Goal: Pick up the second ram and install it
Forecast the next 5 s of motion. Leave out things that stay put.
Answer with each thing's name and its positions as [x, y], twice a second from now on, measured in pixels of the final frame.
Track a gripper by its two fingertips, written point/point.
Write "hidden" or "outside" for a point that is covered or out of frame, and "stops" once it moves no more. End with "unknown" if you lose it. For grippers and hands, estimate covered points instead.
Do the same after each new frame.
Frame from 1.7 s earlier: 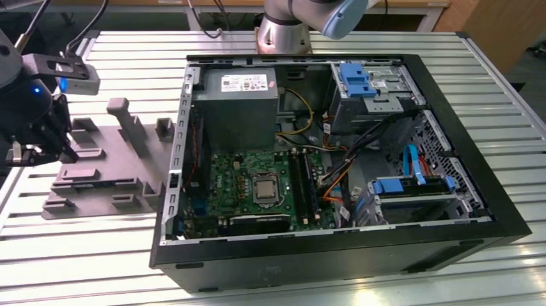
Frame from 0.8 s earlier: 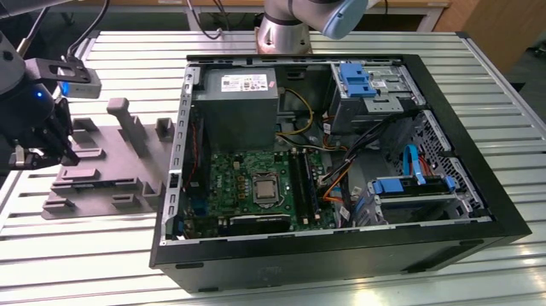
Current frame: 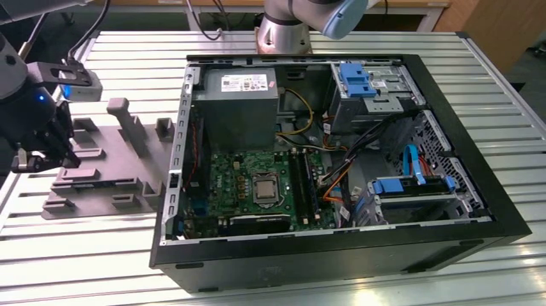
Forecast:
gripper: [75, 170]/[75, 171] [76, 172]/[75, 172] [76, 173]/[76, 173] [78, 175]/[77, 176] [79, 177]/[79, 178] [80, 179]/[79, 179] [80, 180]/[80, 181] [81, 182]/[81, 182] stops

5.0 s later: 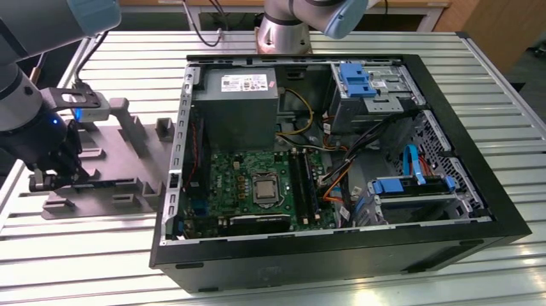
gripper: [84, 184]/[84, 184] [84, 184]/[84, 184] [85, 179]/[83, 189] [86, 177]/[83, 191] [88, 178]/[85, 192] stops

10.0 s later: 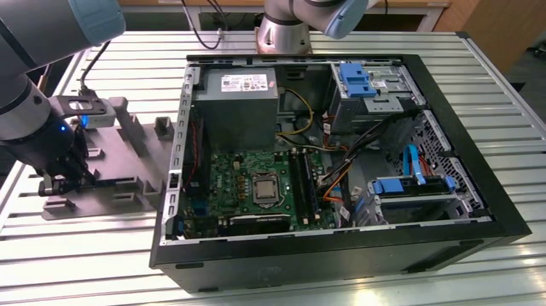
gripper: [91, 185]/[90, 189] [91, 187]/[91, 188] [91, 187]/[91, 188] [90, 187]/[90, 187] [90, 186]/[90, 187] [89, 185]/[89, 186] [88, 184]/[88, 185] [87, 183]/[86, 184] [85, 182]/[85, 183] stops

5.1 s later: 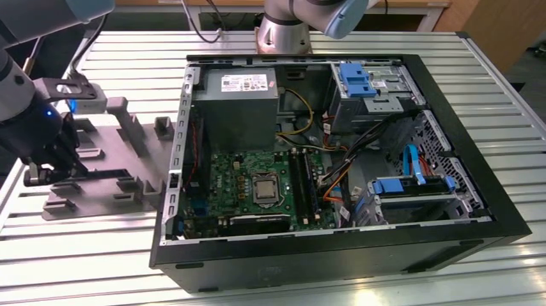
RAM stick: [88, 176] [87, 175] [86, 173] [84, 172] [83, 170] [82, 169] [81, 167] [80, 166] [80, 164] stops
gripper: [82, 179]/[82, 179] [81, 177]/[80, 178] [79, 176]/[79, 177] [78, 174]/[77, 175] [76, 173]/[76, 174] [75, 172]/[75, 172] [73, 170]/[73, 171] [72, 169]/[72, 170] [71, 168]/[70, 169] [69, 166]/[69, 167] [67, 165]/[67, 166]

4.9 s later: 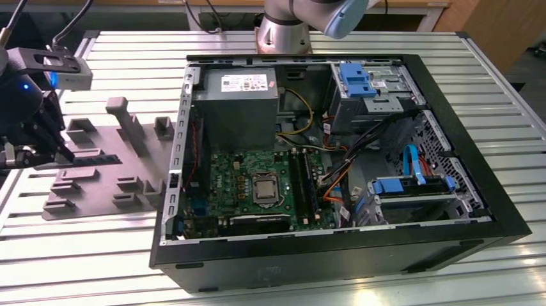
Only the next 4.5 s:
RAM stick: [78, 162] [76, 160] [74, 158] [73, 157] [71, 155] [69, 154] [67, 152] [65, 150] [64, 148] [62, 146]
gripper: [68, 165]/[68, 166] [66, 164]/[66, 164] [65, 162]/[65, 163] [63, 161]/[63, 161] [61, 159]/[61, 160] [59, 157]/[59, 158] [58, 155]/[57, 156] [56, 153]/[55, 154] [53, 151]/[53, 152] [51, 149]/[51, 150]

